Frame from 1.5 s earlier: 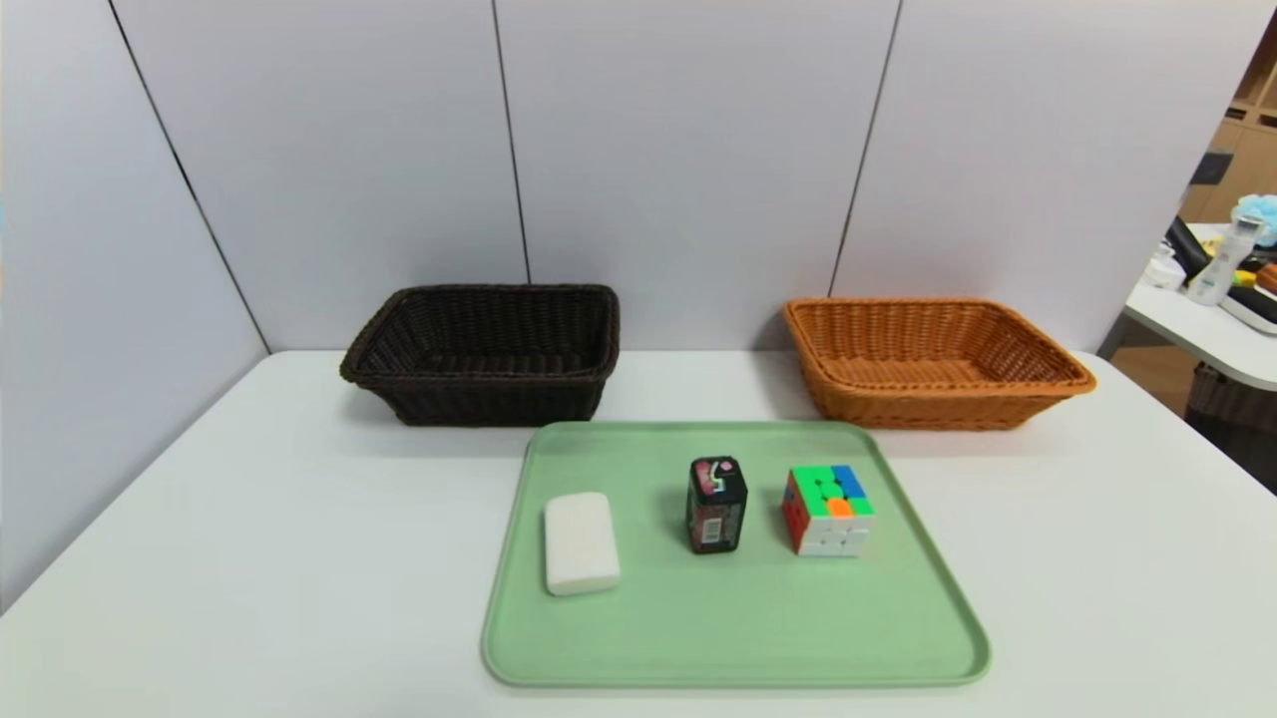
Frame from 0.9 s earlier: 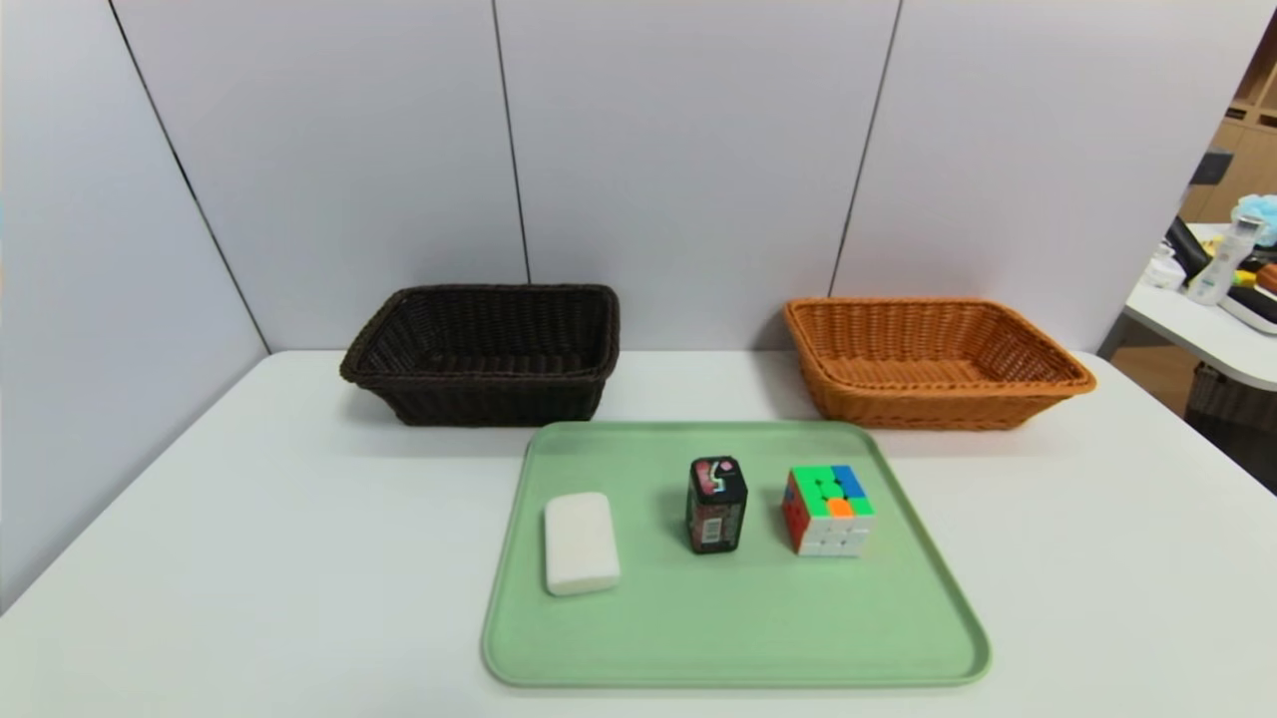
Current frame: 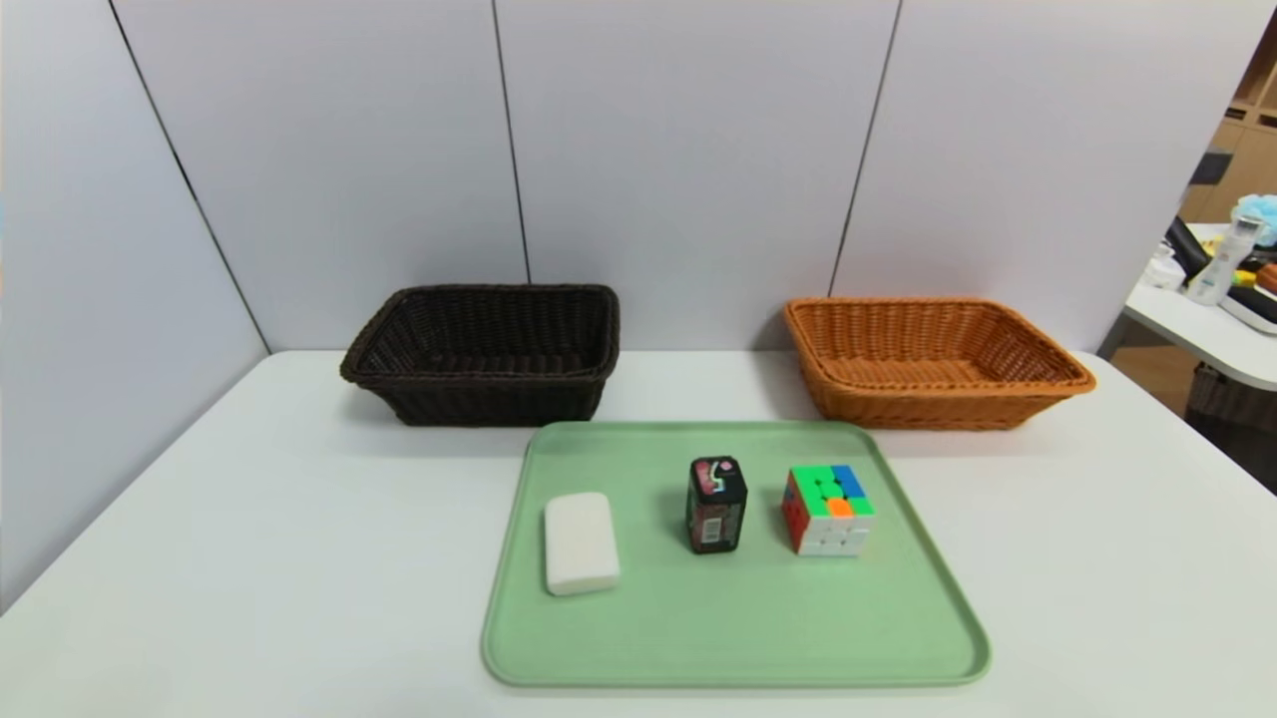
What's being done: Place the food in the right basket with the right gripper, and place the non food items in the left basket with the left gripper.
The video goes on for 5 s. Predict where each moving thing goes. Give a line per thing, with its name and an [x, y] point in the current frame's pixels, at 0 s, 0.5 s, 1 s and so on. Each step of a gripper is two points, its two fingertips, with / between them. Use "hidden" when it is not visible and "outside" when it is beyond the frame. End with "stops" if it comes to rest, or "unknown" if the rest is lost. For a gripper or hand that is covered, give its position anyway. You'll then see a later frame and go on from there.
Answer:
robot's left gripper: outside outside/[90, 373] [139, 340]/[271, 366] [179, 374]/[307, 401] [186, 371]/[313, 398] [188, 375]/[315, 403] [188, 382]/[314, 410] [190, 397]/[316, 427] [187, 405]/[312, 435] [186, 419]/[311, 450] [189, 427]/[313, 458]
robot's right gripper: outside outside [933, 217]/[1036, 188] [759, 448]/[855, 391] [707, 480]/[809, 439] [698, 498]/[800, 457] [685, 525]/[784, 487] [670, 520]/[769, 488] [673, 524]/[773, 493] [689, 516]/[790, 488] [677, 501]/[777, 477]

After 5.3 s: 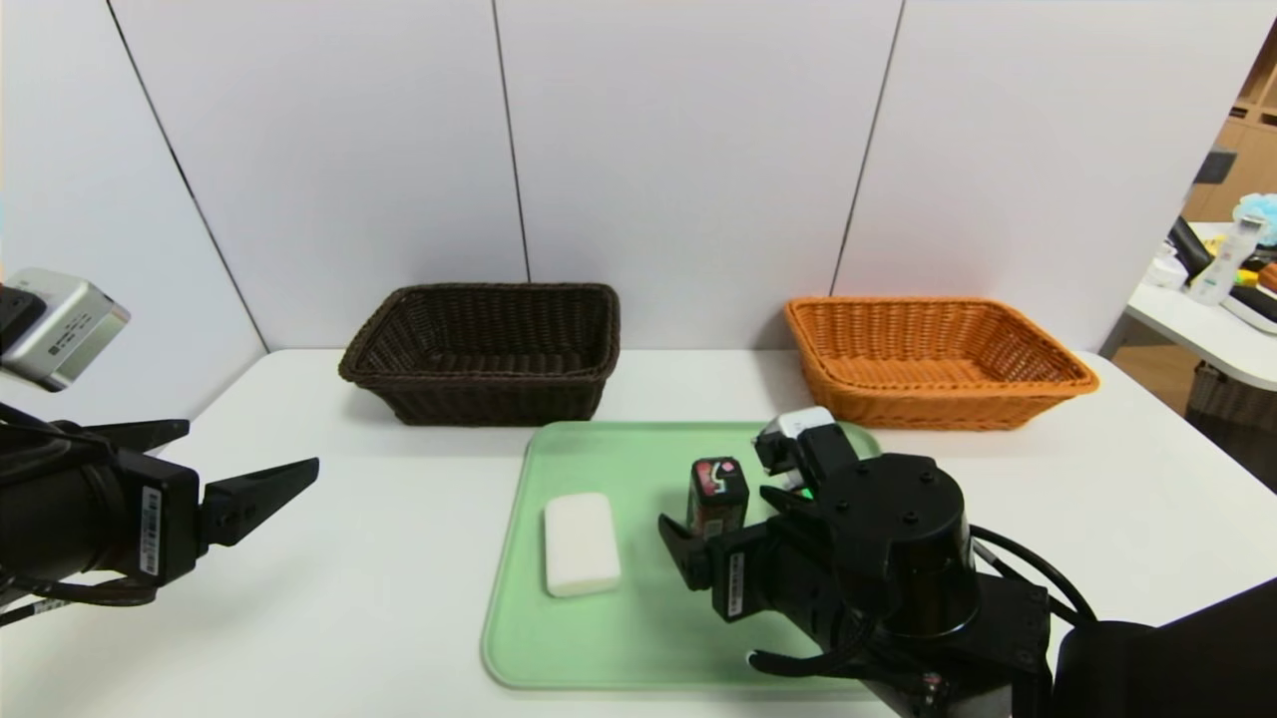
black gum container: [716, 505] [716, 505] [716, 505] [716, 505] [716, 505] [713, 506] [722, 484] [765, 385] [851, 296] [950, 262] [938, 304]
robot's left gripper: [190, 432]/[313, 464] [190, 441]/[314, 473] [192, 451]/[314, 485] [197, 460]/[318, 495] [196, 459]/[317, 494] [193, 466]/[314, 501] [187, 473]/[309, 509] [185, 474]/[307, 510] [188, 480]/[309, 518] [198, 478]/[317, 517] [210, 473]/[327, 511]
robot's right gripper: [676, 508]/[775, 484] [688, 496]/[788, 476] [672, 488]/[768, 471] [669, 493]/[765, 476] [668, 496]/[763, 480] [692, 489]/[732, 482] [696, 496]/[735, 489] [706, 418]/[748, 412] [860, 246]/[902, 251] [953, 247]/[991, 252] [937, 286]/[970, 290]

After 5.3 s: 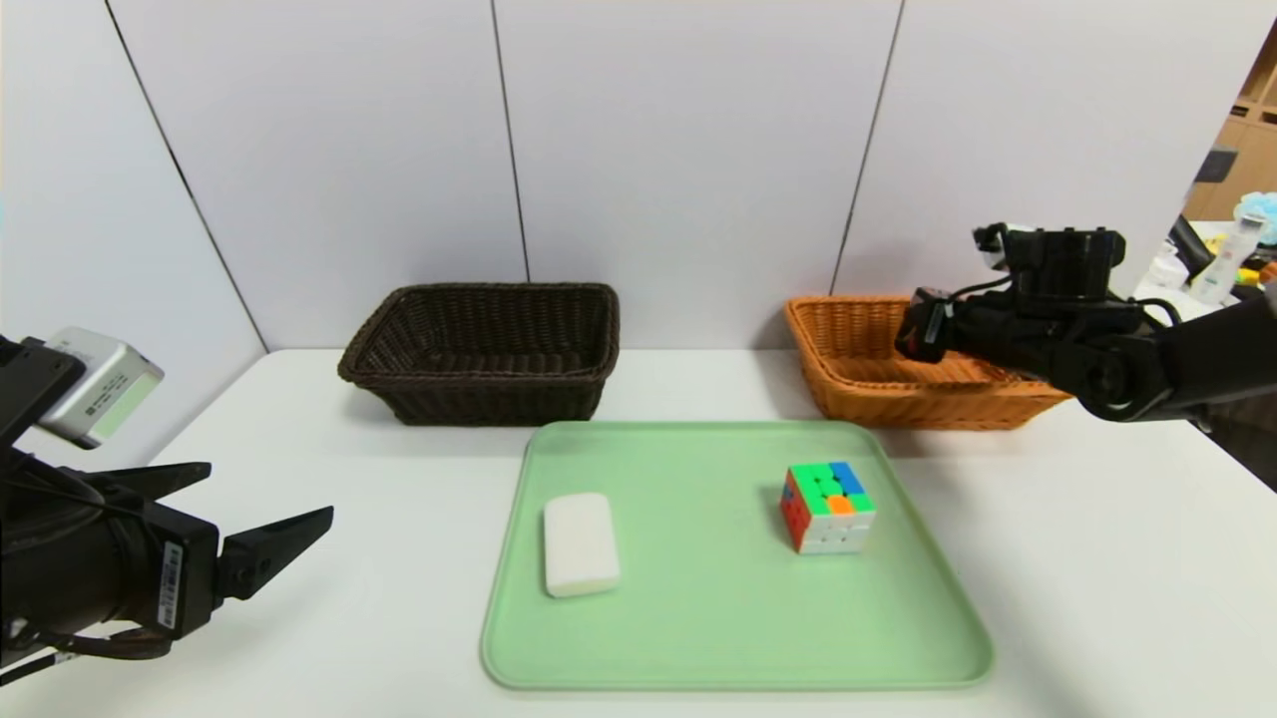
black gum container: [924, 327] [914, 351] stops
robot's left gripper: [211, 474]/[328, 512] [211, 474]/[328, 511] [210, 471]/[328, 508] [241, 454]/[356, 492] [353, 376]/[467, 417] [428, 377]/[544, 423] [487, 462]/[617, 493] [497, 505]/[629, 511] [517, 505]/[639, 497] [517, 528]/[631, 517] [532, 531]/[641, 519]
robot's right gripper: [922, 309]/[954, 313] [902, 321]/[948, 327] [904, 286]/[971, 295] [963, 201]/[1066, 209] [1030, 232]/[1154, 238] [1028, 275]/[1153, 279] [1041, 308]/[1168, 310] [1051, 327]/[1178, 328] [1056, 338]/[1184, 338] [1061, 350]/[1189, 348] [1060, 362]/[1187, 359]

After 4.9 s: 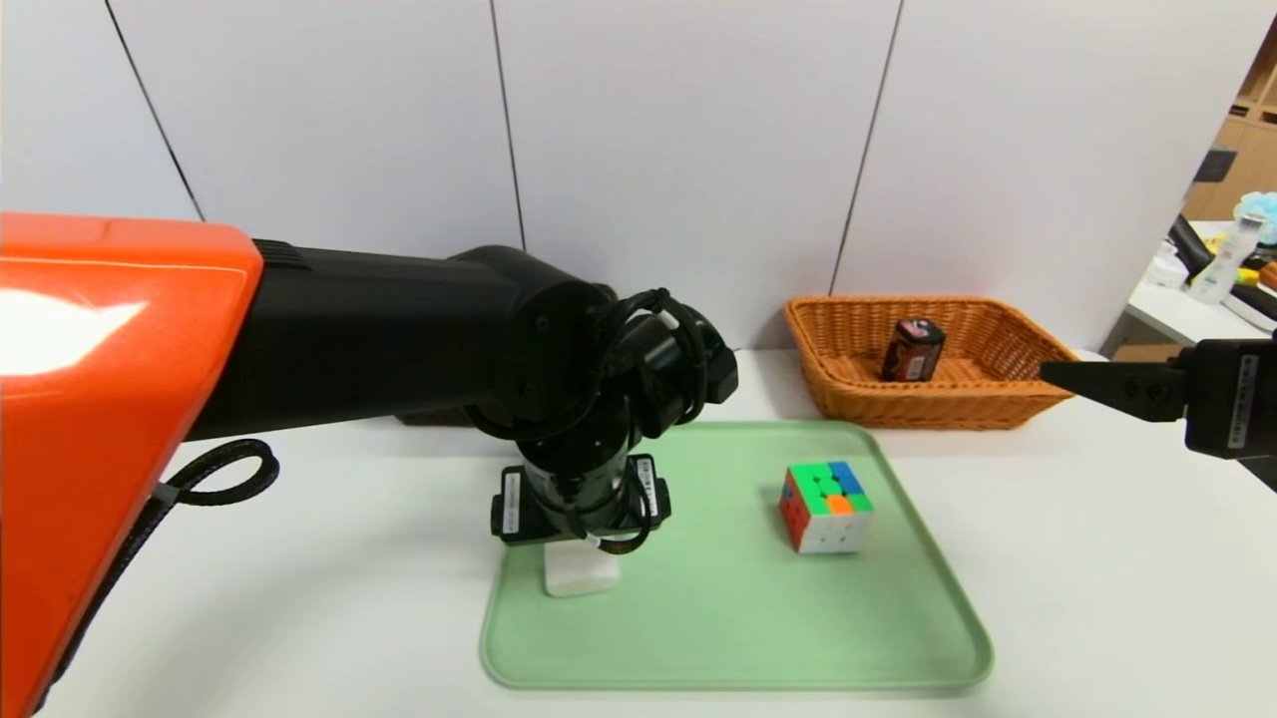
white soap bar: [581, 543] [581, 543] [581, 543] [581, 543] [581, 543] [582, 544] [585, 539] [590, 492] [523, 369] [452, 303] [442, 328]
robot's left gripper: [529, 529]/[639, 518] [526, 537]/[632, 523] [522, 538]/[626, 524] [527, 542]/[631, 525] [534, 542]/[631, 526] [553, 537]/[610, 527] [554, 533]/[612, 524] [565, 479]/[630, 474] [494, 341]/[557, 340] [427, 282]/[482, 281] [420, 315]/[468, 314]
robot's right gripper: [1059, 359]/[1186, 357] [1059, 368]/[1186, 365] [1057, 370]/[1184, 367] [1055, 374]/[1182, 371] [1055, 376]/[1181, 372] [1054, 379]/[1179, 375] [1053, 380]/[1179, 376] [1048, 398]/[1173, 393] [1047, 406]/[1172, 400] [1051, 420]/[1175, 413] [1062, 429]/[1188, 422]

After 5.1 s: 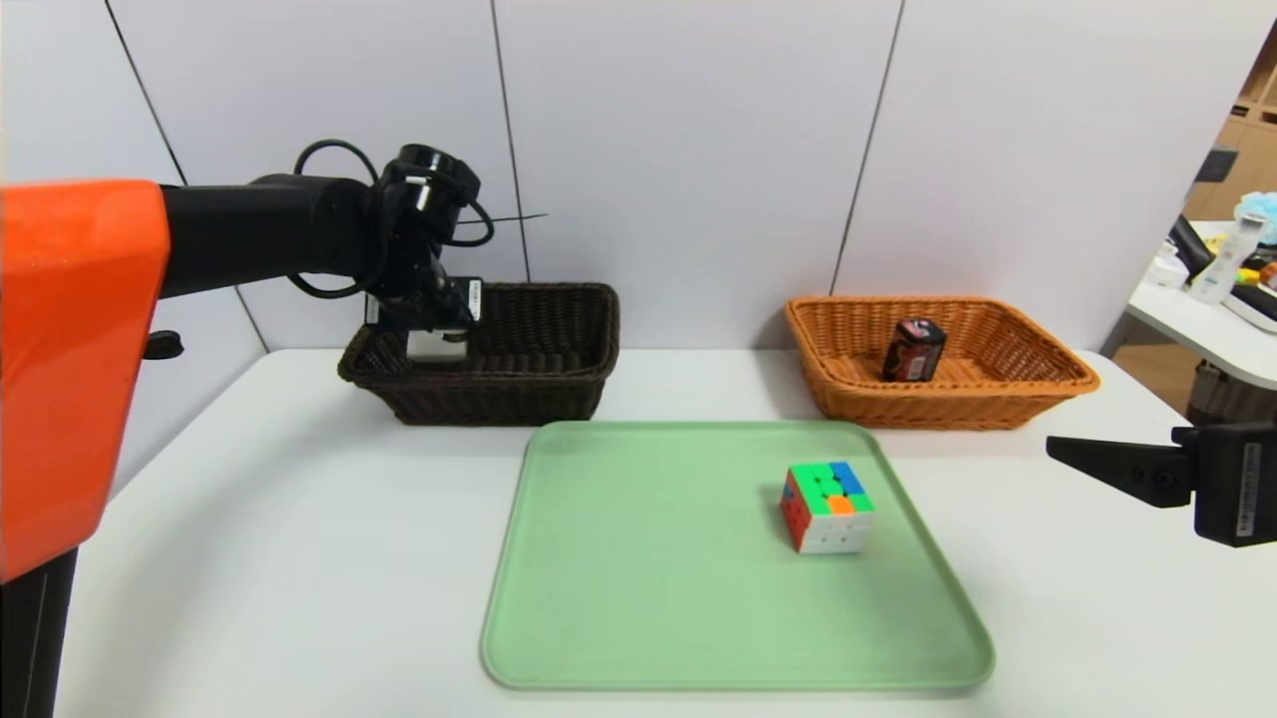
white soap bar: [439, 335] [437, 343] [433, 345] [447, 359] stops
robot's left gripper: [420, 320]/[467, 320] [418, 331]/[464, 331] [406, 325]/[457, 326] [398, 323]/[471, 324] [425, 300]/[507, 305] [494, 262]/[588, 275] [600, 290]/[705, 305] [666, 396]/[759, 446] [744, 408]/[830, 474] [748, 472]/[826, 550] [750, 479]/[827, 558]
robot's right gripper: [1065, 433]/[1191, 426] [1073, 440]/[1200, 432] [1073, 441]/[1200, 432] [1073, 441]/[1200, 433] [1074, 444]/[1201, 436] [1073, 451]/[1200, 444] [1073, 444]/[1199, 442] [1071, 424]/[1197, 429] [1068, 423]/[1191, 435] [1066, 431]/[1188, 445] [1068, 438]/[1190, 451]

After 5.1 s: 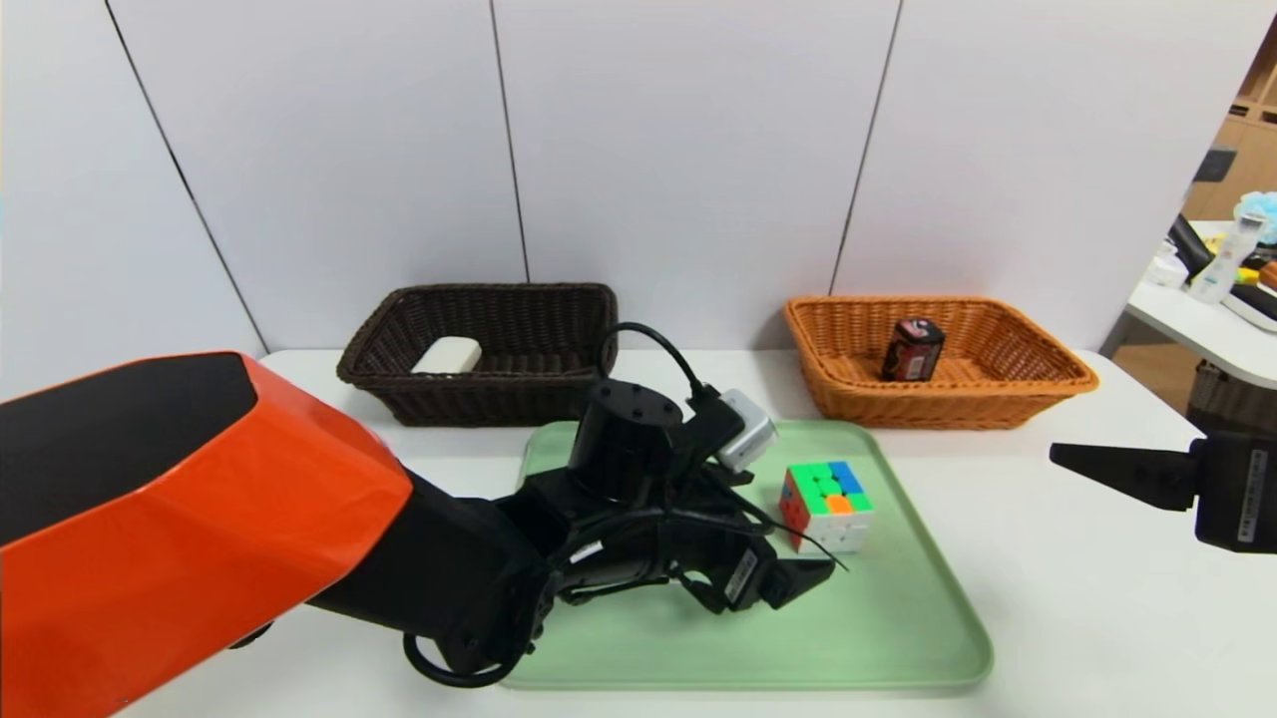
Rubik's cube: [826, 509] [826, 509] [826, 509] [826, 509] [826, 509] [826, 509] [822, 499] [807, 462] [792, 426] [682, 343] [531, 245]
robot's left gripper: [751, 480]/[827, 558] [761, 479]/[835, 555] [769, 472]/[842, 544] [779, 465]/[852, 536] [800, 465]/[875, 537] [804, 470]/[879, 542] [805, 471]/[877, 538] [820, 480]/[864, 520] [807, 457]/[856, 494] [693, 286]/[748, 304] [510, 239]/[560, 247]
robot's right gripper: [1069, 440]/[1191, 453] [1075, 447]/[1197, 459] [1072, 457]/[1194, 469] [1071, 459]/[1193, 470] [1070, 470]/[1192, 481] [1071, 470]/[1194, 482] [1070, 474]/[1193, 485] [1069, 479]/[1192, 490] [1073, 487]/[1196, 497] stops

